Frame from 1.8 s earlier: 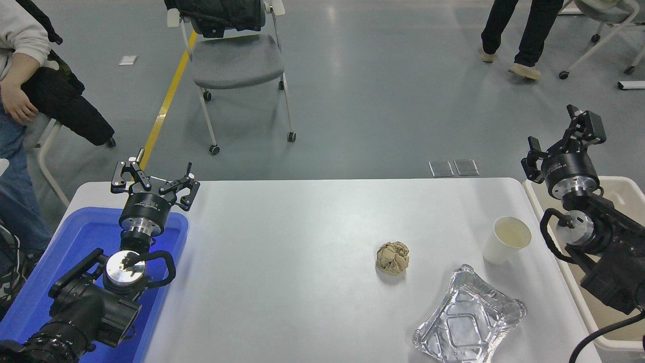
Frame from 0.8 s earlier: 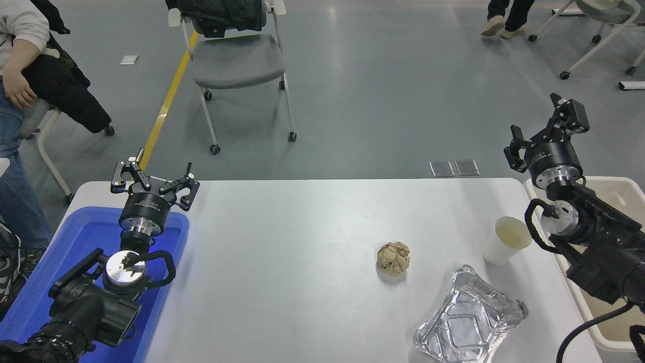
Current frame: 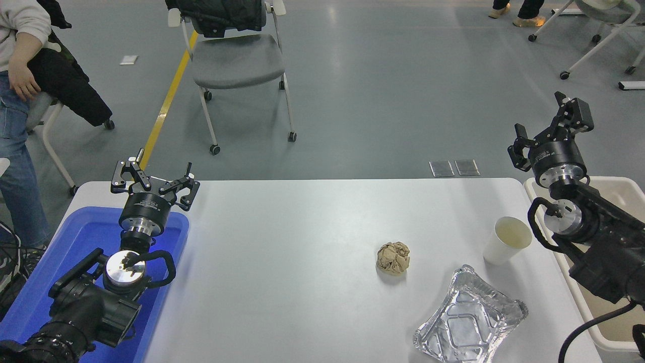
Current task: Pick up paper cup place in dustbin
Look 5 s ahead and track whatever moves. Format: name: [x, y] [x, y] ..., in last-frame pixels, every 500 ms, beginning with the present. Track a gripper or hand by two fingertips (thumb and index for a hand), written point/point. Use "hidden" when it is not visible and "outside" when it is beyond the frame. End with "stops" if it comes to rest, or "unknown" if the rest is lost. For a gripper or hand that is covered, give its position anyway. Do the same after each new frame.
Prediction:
person's hand: [39, 90]/[31, 98] [39, 89]/[31, 98] [36, 96]/[28, 105] [28, 117]/[19, 126] [37, 127]/[29, 137] [35, 138]/[26, 149] [33, 142]/[25, 152] stops
robot's right gripper: [556, 95]/[519, 124] [559, 94]/[521, 124] [592, 67]/[556, 104] outside/[624, 50] [514, 35]/[534, 62] [444, 127]/[481, 129] [479, 170]/[521, 164] [494, 182]/[541, 187] [503, 177]/[550, 188] [496, 187]/[543, 196] [510, 208]/[553, 213]

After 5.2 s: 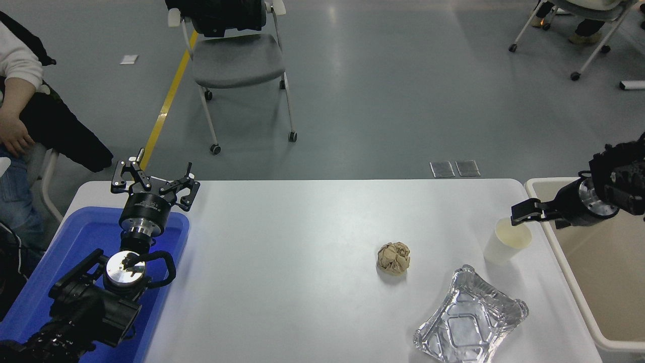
white paper cup: [507, 240] [507, 240] [506, 240] [508, 242] [508, 228] [512, 193] [536, 129] [552, 109] hidden [638, 242] [628, 259]
robot's right gripper: [514, 220]/[555, 224] [524, 236]/[563, 238] [521, 237]/[553, 239] [524, 242]/[524, 242] [519, 235]/[519, 235] [524, 187]/[524, 187] [554, 126]/[554, 126] [585, 107]/[585, 107] outside outside outside

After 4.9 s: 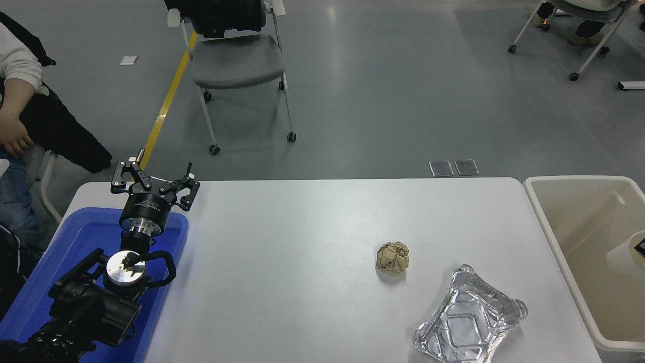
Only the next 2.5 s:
white paper cup: [632, 253] [610, 285] hidden hidden hidden hidden
robot's right gripper: outside [631, 263]/outside outside [632, 135]/outside [520, 113]/[567, 118] [493, 171]/[544, 170]

